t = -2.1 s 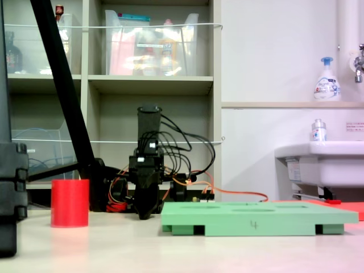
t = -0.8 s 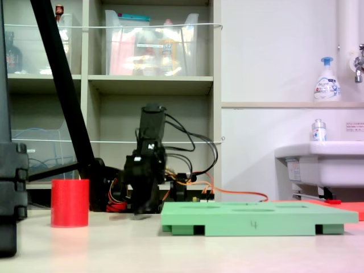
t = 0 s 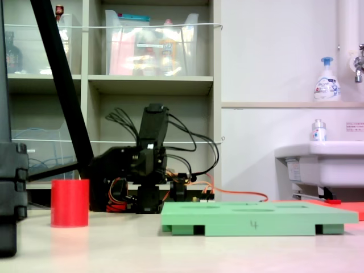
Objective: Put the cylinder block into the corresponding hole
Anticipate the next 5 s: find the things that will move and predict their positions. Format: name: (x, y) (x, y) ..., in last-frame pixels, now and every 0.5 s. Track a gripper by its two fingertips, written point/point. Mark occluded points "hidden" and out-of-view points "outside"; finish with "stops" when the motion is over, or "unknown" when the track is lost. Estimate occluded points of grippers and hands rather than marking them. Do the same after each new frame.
red cylinder block: (70, 203) (70, 203) (70, 203) (70, 203) (69, 203) (67, 203) (64, 203) (58, 203) (50, 205) (47, 205) (35, 206)
black robot gripper: (134, 172)/(88, 169) (129, 191)/(87, 182) (115, 198)/(81, 188) (99, 203)/(73, 191) (82, 205)/(62, 194) (70, 208)/(53, 197) (69, 209)/(55, 198) (71, 204)/(56, 195) (76, 181)/(44, 178) (78, 181)/(41, 177) (62, 180)/(32, 179)

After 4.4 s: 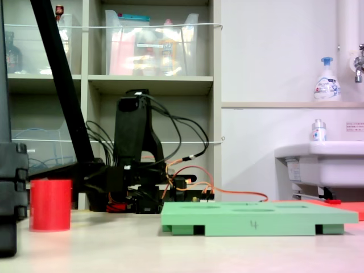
red cylinder block: (50, 205) (37, 206) (24, 207) (14, 207) (14, 207) (11, 206) (11, 204) (11, 203) (39, 185) (92, 150) (178, 139)
black robot gripper: (81, 181)/(43, 177) (65, 181)/(34, 179) (48, 180)/(25, 181) (34, 179)/(16, 183) (25, 178)/(0, 184) (17, 184)/(0, 188) (15, 184)/(0, 188) (15, 183)/(0, 188) (45, 163)/(13, 169) (106, 127)/(62, 135) (200, 122)/(155, 124)

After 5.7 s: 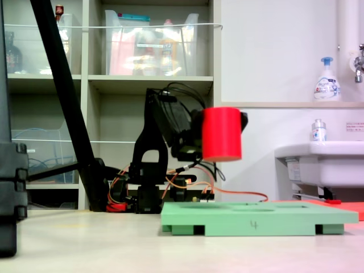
red cylinder block: (222, 134) (244, 137) (247, 148) (244, 162) (241, 176) (245, 184) (253, 185) (255, 191) (252, 199) (251, 202) (252, 205)
black robot gripper: (246, 118)/(205, 117) (268, 121)/(227, 120) (272, 132)/(231, 130) (269, 145)/(228, 143) (267, 157)/(225, 155) (271, 165)/(229, 163) (279, 166)/(238, 164) (280, 173)/(239, 171) (276, 181)/(236, 179) (276, 183)/(235, 181) (273, 183)/(232, 181)

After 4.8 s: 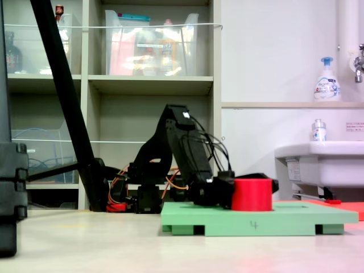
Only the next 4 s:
black robot gripper: (277, 185)/(236, 183) (266, 179)/(227, 178) (255, 174)/(217, 173) (196, 164)/(172, 161) (158, 169)/(146, 167) (152, 199)/(147, 199) (148, 217)/(148, 219) stops

